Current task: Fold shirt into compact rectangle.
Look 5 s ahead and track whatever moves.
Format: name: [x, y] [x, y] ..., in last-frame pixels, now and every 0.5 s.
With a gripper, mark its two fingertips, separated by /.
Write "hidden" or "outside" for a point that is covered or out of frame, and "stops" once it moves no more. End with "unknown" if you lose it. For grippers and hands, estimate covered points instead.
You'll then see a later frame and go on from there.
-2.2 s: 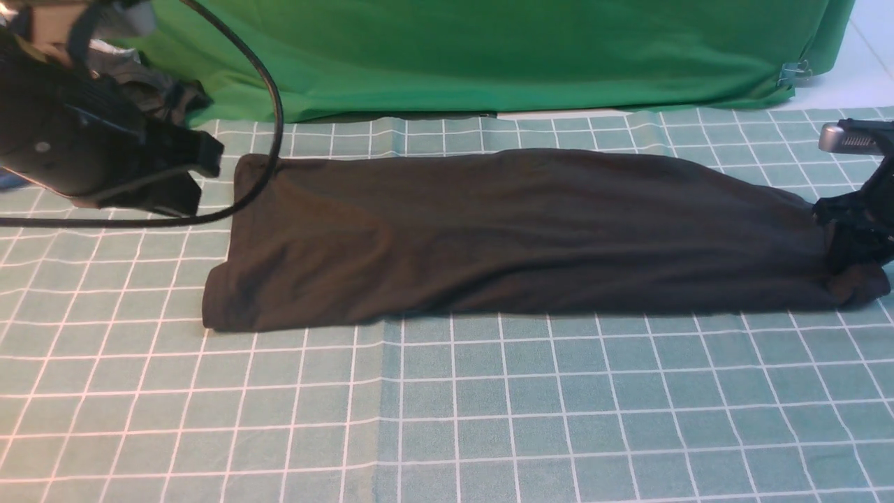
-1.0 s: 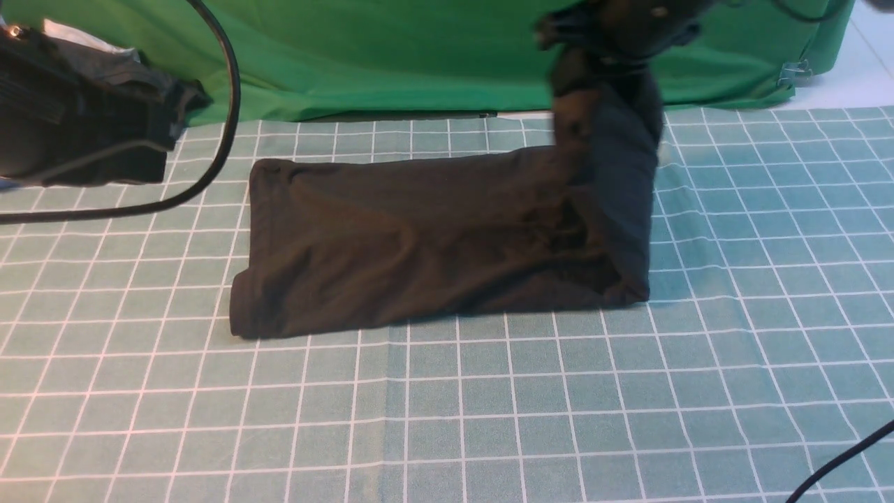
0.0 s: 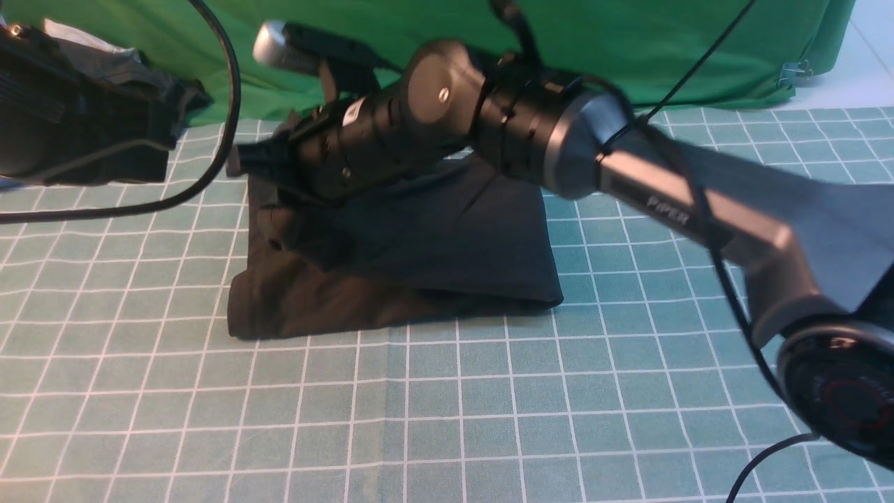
dark shirt: [398, 245] [396, 245] [394, 245] [394, 245] [393, 245] [393, 245] [393, 245] [393, 245] [390, 244] [384, 241] [378, 239]
robot's left gripper: [149, 162]/[150, 162] [149, 163]/[150, 163] [182, 177]/[183, 177] [264, 205]/[265, 205] [320, 220]/[321, 220] [308, 190]/[308, 190] [326, 222]/[329, 222] [300, 219]/[340, 222] [300, 211]/[336, 215] [327, 234]/[330, 234] [297, 165]/[298, 165]
robot's right gripper: [256, 191]/[264, 191] [241, 236]/[287, 237] [479, 50]/[482, 50] [608, 98]/[611, 98] [655, 146]/[657, 145] [653, 139]/[655, 138] [653, 139]/[655, 138] [653, 139]/[655, 137] [652, 137]/[655, 135] stops

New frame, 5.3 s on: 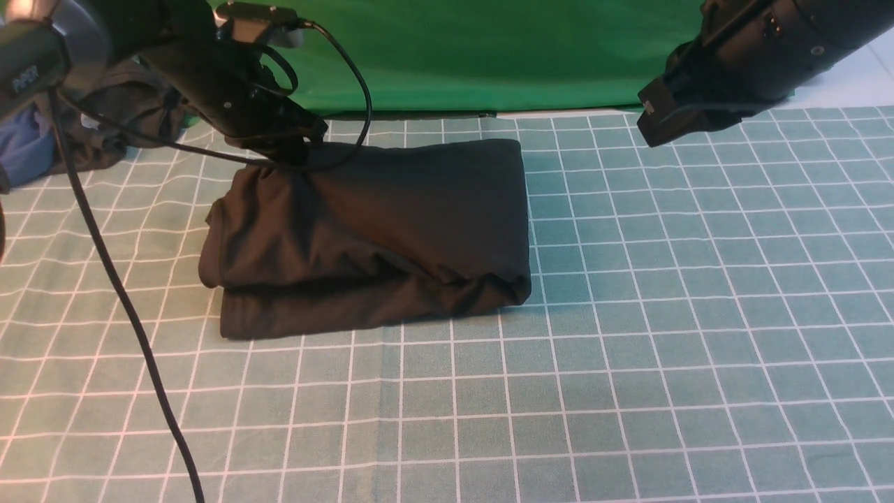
robot's left gripper: [293, 157]/[297, 158] [223, 147]/[276, 158] [318, 184]/[326, 185] [313, 210]/[313, 210] [307, 189]/[307, 189] [304, 301]/[304, 301] [284, 305]/[284, 305] [333, 248]/[334, 248] [308, 291]/[309, 290] [153, 112]/[153, 112] outside
robot's right gripper: [650, 132]/[653, 130] [645, 128]/[648, 126] [644, 128]/[648, 126] [645, 134]/[650, 132] [587, 173]/[592, 170] [503, 227]/[505, 226] [555, 264]/[557, 263] [495, 233]/[497, 232] [558, 289]/[560, 289] [728, 8]/[730, 8] outside

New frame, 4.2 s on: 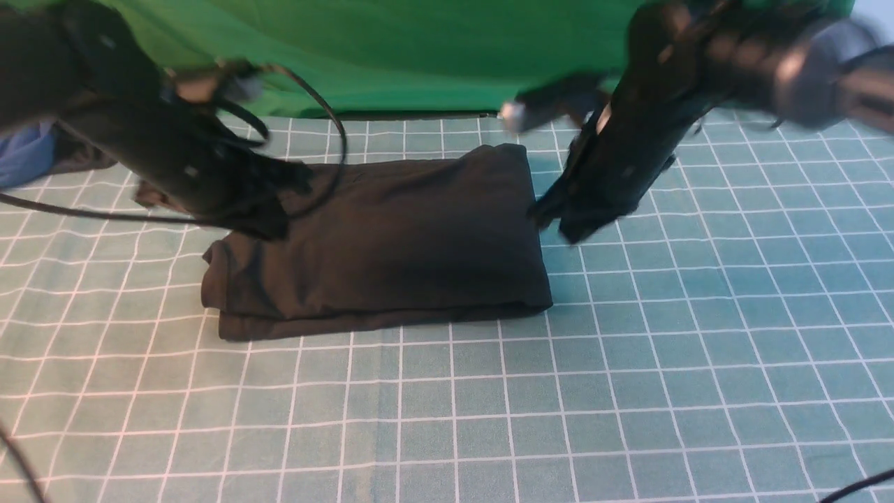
robot's left gripper: [278, 229]/[279, 229] [24, 46]/[26, 46] outside [37, 270]/[39, 269] [5, 230]/[7, 230] outside outside [62, 427]/[64, 427] stops
robot's right gripper: [571, 236]/[572, 235] outside outside outside outside outside outside outside outside outside outside

